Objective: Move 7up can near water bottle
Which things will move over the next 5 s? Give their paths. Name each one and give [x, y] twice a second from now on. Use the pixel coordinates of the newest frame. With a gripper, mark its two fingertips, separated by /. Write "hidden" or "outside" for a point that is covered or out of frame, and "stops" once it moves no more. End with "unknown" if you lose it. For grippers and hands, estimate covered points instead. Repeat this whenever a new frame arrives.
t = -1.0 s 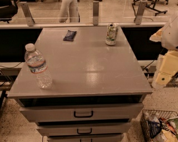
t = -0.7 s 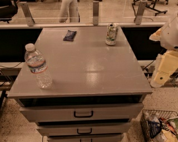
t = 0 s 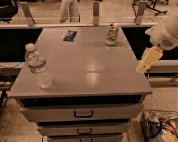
7up can: [112, 34] [112, 34] [112, 34] [111, 34] [110, 34] [108, 33] [107, 33] [107, 29] [106, 31] [94, 41] [83, 52]
robot gripper: [139, 71]/[146, 32] [129, 59]/[141, 26] [119, 52]/[135, 24] [109, 49]/[123, 25] [100, 46]/[111, 26] [100, 43]/[108, 28] [102, 39]/[105, 31] [102, 36]/[106, 27] [100, 37]/[104, 29] [90, 48]/[93, 39] [79, 60]/[82, 49]

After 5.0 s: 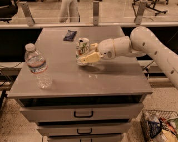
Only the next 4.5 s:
7up can: [83, 52] [72, 54] [66, 57] [63, 60] [60, 64] [60, 66] [59, 67] stops
robot gripper: [79, 60]/[82, 49] [68, 63]/[71, 51] [63, 67]/[66, 54] [60, 71]/[63, 57] [58, 74]/[60, 60] [61, 81]/[58, 59] [65, 87]/[57, 58] [72, 78]/[68, 48] [80, 70]/[80, 38] [92, 52]/[97, 19]

